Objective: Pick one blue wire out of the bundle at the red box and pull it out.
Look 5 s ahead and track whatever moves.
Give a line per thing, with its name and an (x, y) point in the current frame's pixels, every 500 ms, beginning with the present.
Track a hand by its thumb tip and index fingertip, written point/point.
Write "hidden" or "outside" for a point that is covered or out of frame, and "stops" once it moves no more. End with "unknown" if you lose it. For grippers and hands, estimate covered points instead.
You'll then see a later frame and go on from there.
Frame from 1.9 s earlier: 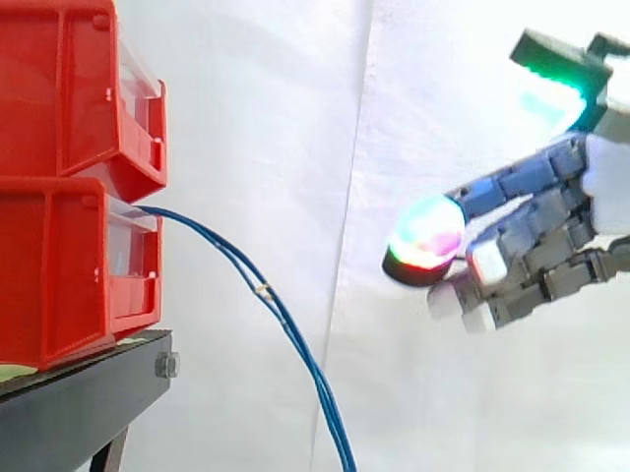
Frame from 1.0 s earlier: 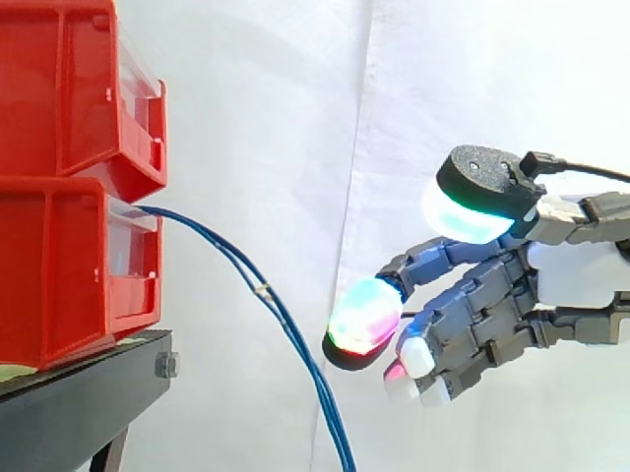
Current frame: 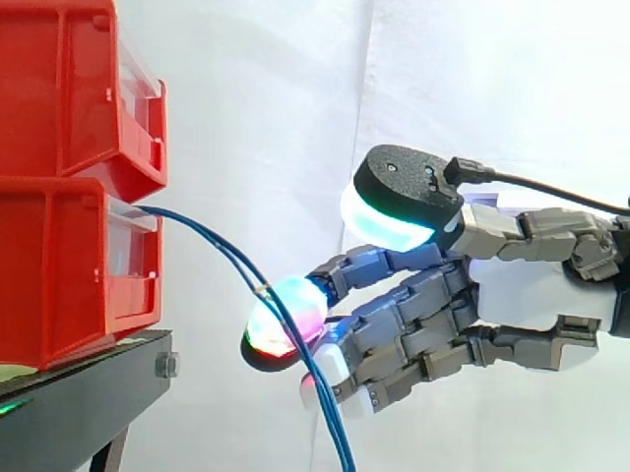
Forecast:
five-fingered robot hand: (354, 209)/(268, 332) (298, 228)/(221, 345) (269, 238)/(198, 352) (264, 247)/(193, 353) (264, 271)/(200, 362) (264, 288)/(206, 371) (276, 293)/(219, 377) (286, 291)/(230, 372) (291, 285)/(234, 360) (294, 280)/(235, 351) (293, 275)/(230, 344)

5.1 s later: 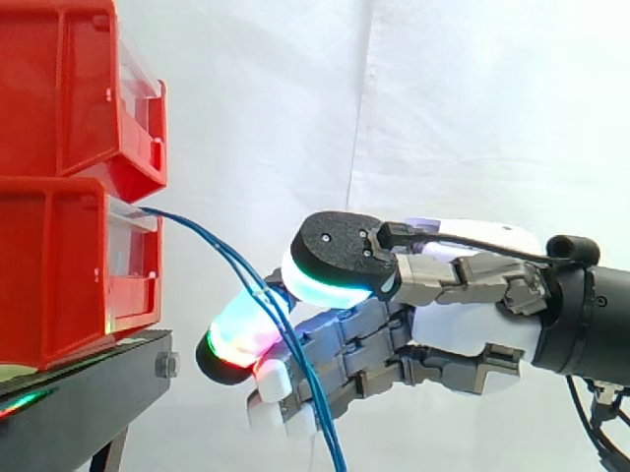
bundle of blue wires: (274, 310) (274, 310) (274, 310) (274, 310) (274, 310) (273, 310) (291, 305) (325, 280) (410, 202) (448, 190) (458, 189)
five-fingered robot hand: (292, 274)/(229, 343) (300, 272)/(228, 340) (287, 308)/(222, 363) (285, 301)/(218, 358) (281, 291)/(211, 351) (270, 305)/(212, 343) (280, 300)/(231, 334) (319, 275)/(270, 314) (425, 206)/(377, 243) (489, 201)/(441, 235) (499, 181)/(463, 236)

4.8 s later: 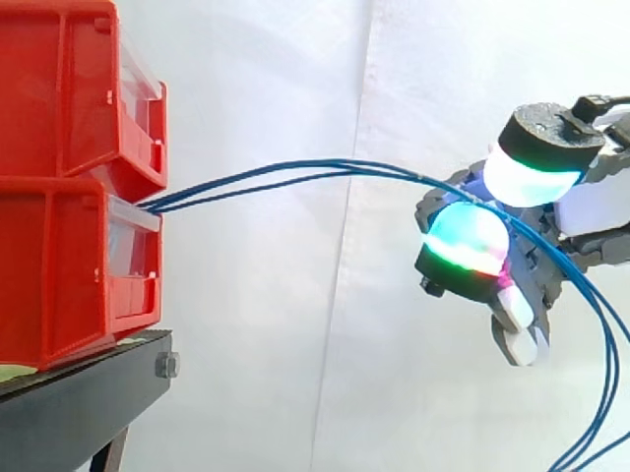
bundle of blue wires: (458, 194) (457, 181) (457, 168) (460, 148) (457, 123) (456, 96) (454, 85) (451, 89) (449, 101) (448, 108) (449, 109)
five-fingered robot hand: (500, 183)/(464, 242) (498, 178)/(462, 227) (497, 172)/(461, 212) (484, 129)/(462, 189) (478, 103)/(458, 161) (470, 68)/(454, 132) (471, 61)/(455, 119) (481, 67)/(452, 125) (472, 80)/(451, 136) (474, 97)/(450, 143) (477, 98)/(450, 144)

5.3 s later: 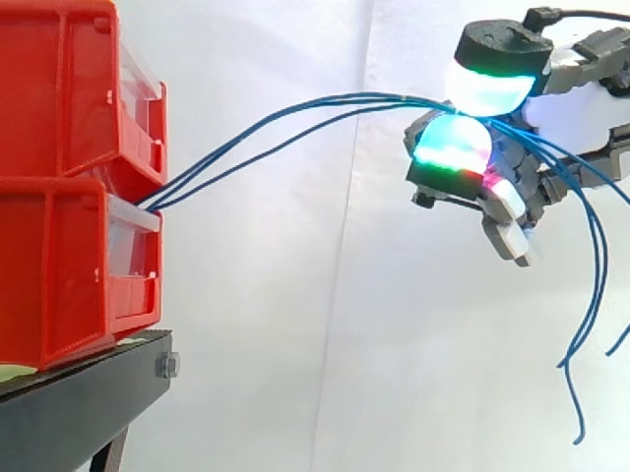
bundle of blue wires: (450, 109) (450, 111) (449, 112) (449, 113) (448, 113) (448, 113) (448, 112) (449, 105) (450, 95) (452, 83) (455, 74)
five-fingered robot hand: (464, 91)/(452, 144) (464, 96)/(453, 146) (463, 96)/(454, 147) (463, 96)/(455, 147) (463, 96)/(454, 147) (463, 96)/(453, 147) (464, 96)/(453, 147) (466, 88)/(453, 138) (466, 77)/(453, 128) (464, 62)/(454, 114) (475, 60)/(456, 106)

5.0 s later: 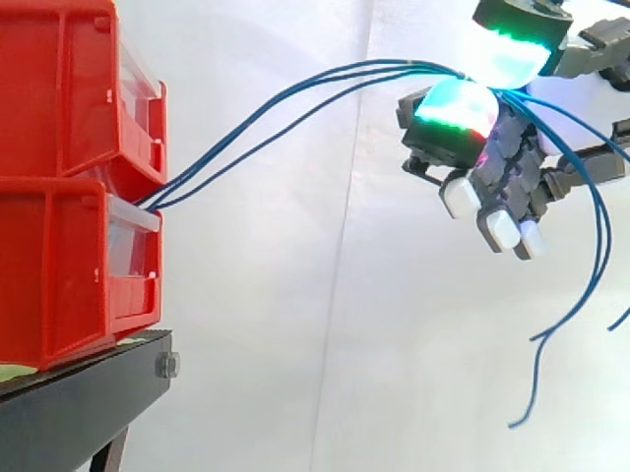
bundle of blue wires: (455, 74) (458, 69) (461, 64) (465, 59) (471, 58) (473, 62) (471, 66) (478, 66) (486, 60) (488, 48) (489, 38)
five-fingered robot hand: (475, 60)/(456, 106) (480, 54)/(461, 101) (484, 49)/(467, 95) (490, 44)/(474, 90) (499, 42)/(481, 88) (512, 50)/(482, 93) (534, 67)/(480, 101) (515, 54)/(491, 98) (516, 43)/(503, 91) (523, 31)/(505, 78) (529, 22)/(506, 70)

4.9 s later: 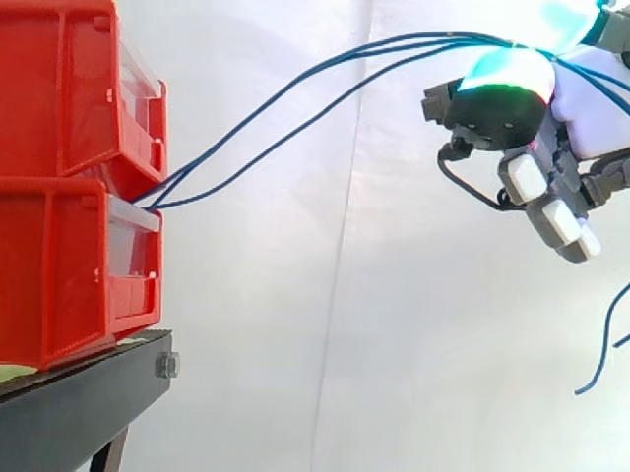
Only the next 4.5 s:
bundle of blue wires: (489, 40) (490, 31) (484, 24) (486, 23) (489, 24) (494, 33) (491, 27) stops
five-fingered robot hand: (529, 24)/(506, 72) (533, 17)/(507, 62) (537, 18)/(495, 57) (531, 13)/(501, 55) (527, 11)/(507, 55) (531, 16)/(515, 63) (530, 14)/(510, 57) stops

